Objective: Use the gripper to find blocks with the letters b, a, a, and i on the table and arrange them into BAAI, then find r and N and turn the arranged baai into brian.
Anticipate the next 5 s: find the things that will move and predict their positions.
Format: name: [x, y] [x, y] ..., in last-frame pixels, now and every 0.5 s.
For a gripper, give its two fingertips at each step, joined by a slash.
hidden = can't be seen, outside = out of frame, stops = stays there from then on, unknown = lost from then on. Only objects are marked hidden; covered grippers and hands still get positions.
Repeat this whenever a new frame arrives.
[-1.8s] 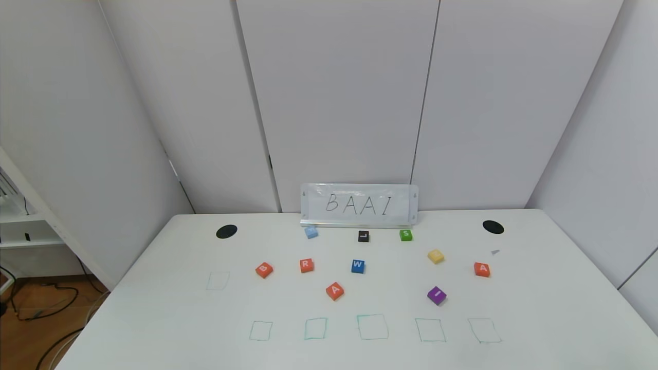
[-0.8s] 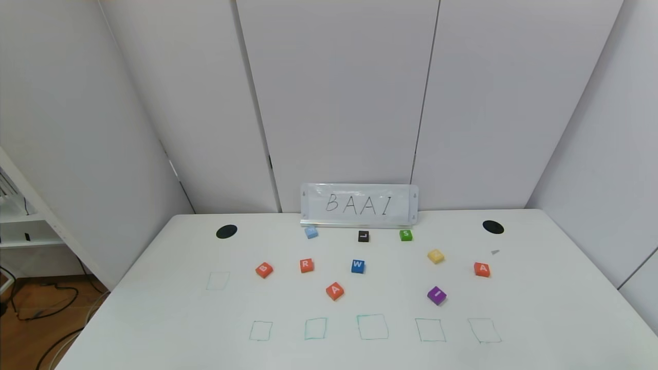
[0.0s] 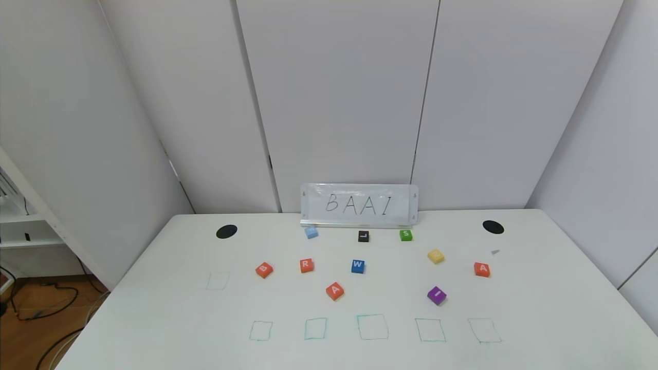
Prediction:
robot's left gripper: outside outside outside outside/[53, 357] [31, 277]/[110, 288] [94, 257]/[162, 262] [133, 245]/[192, 248] [133, 253]/[195, 254] [150, 263]/[214, 248] [184, 255]/[241, 227] [206, 270]/[256, 243]
robot's right gripper: outside outside outside outside [641, 304]/outside [567, 270]/[628, 264] [547, 249]/[604, 243] [546, 241]/[604, 236] [550, 238]/[610, 233] stops

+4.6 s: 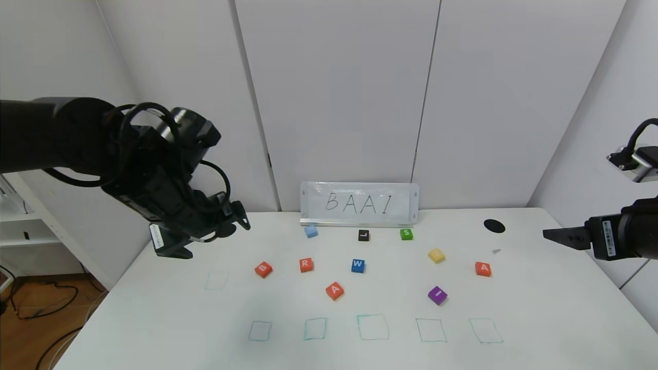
red letter B block: [264, 270] [264, 270] [264, 270] [264, 270] [264, 270] [264, 270] [263, 270] [262, 270] [261, 272] [258, 274] [253, 278]
robot's left gripper: [190, 258]/[246, 230] [209, 272]/[259, 245] [218, 281]/[264, 255] [234, 283]/[274, 257] [236, 282]/[273, 255] [238, 284]/[273, 256] [241, 283]/[275, 256] [247, 280]/[270, 262] [254, 278]/[264, 271] [253, 280]/[263, 273] [244, 283]/[256, 276]

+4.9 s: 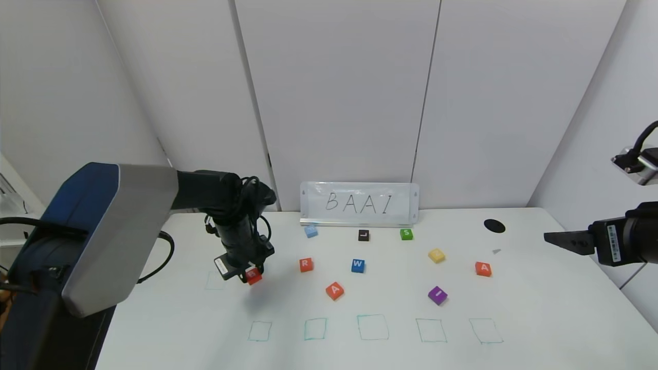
red letter B block: [253, 276] [257, 287] [258, 300] [257, 314] [256, 324] [257, 328] stops
robot's left gripper: [246, 281]/[257, 274] [245, 293]/[259, 289] [254, 301]/[267, 300] [249, 318]/[262, 318] [250, 327]/[263, 327] [251, 330]/[264, 331] [250, 335]/[263, 335] [252, 333]/[265, 333] [248, 334]/[269, 334] [242, 330]/[279, 330] [246, 318]/[289, 316]

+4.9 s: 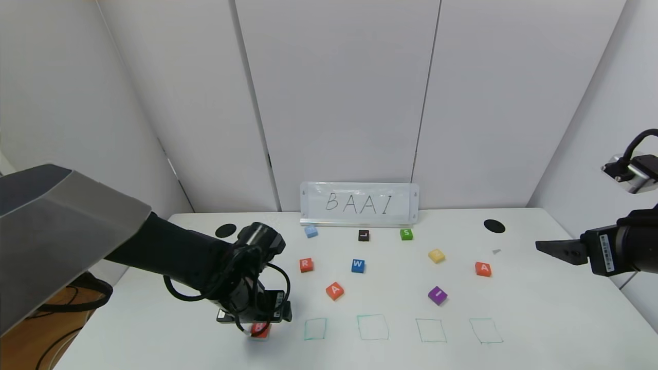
robot's left gripper: [244, 321]/[287, 320] [253, 300]/[299, 298] [269, 282]/[313, 289] [295, 263]/[329, 284] [307, 260]/[338, 285] [317, 267]/[346, 295] [321, 272]/[347, 302] [320, 278]/[346, 307] [322, 276]/[347, 305] [322, 276]/[348, 305] [332, 282]/[343, 294]

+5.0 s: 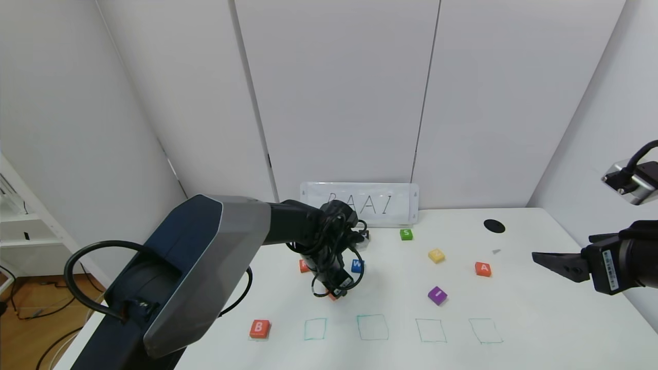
red letter A block: [335, 291] [330, 292] [322, 300] hidden hidden hidden hidden hidden hidden hidden hidden
robot's left gripper: [332, 282]/[343, 294] [332, 284]/[339, 292] [323, 290]/[330, 299] [315, 303]/[319, 314] [313, 316]/[314, 329] [317, 318]/[317, 331] [319, 323]/[319, 337] [323, 322]/[323, 335] [322, 324]/[322, 337] [320, 315]/[320, 346] [318, 298]/[325, 341]

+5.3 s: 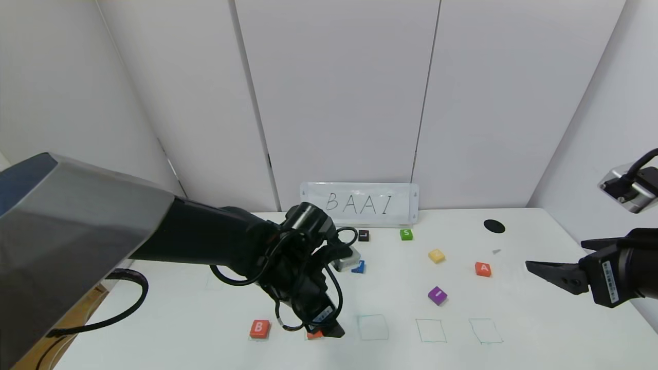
robot's left gripper: [317, 297]/[342, 334] [288, 294]/[334, 314] [250, 270]/[304, 278] [232, 254]/[286, 259] [232, 244]/[284, 244] [232, 242]/[284, 243] [229, 240]/[281, 239] stops
robot's right gripper: [536, 270]/[592, 251] [550, 266]/[610, 251] [561, 279]/[626, 274] [539, 272]/[604, 274] [511, 266]/[569, 272] [496, 260]/[548, 267] [474, 262]/[519, 270] [470, 265]/[512, 271] [468, 270]/[508, 274] [480, 271]/[497, 273] [485, 271]/[496, 273]

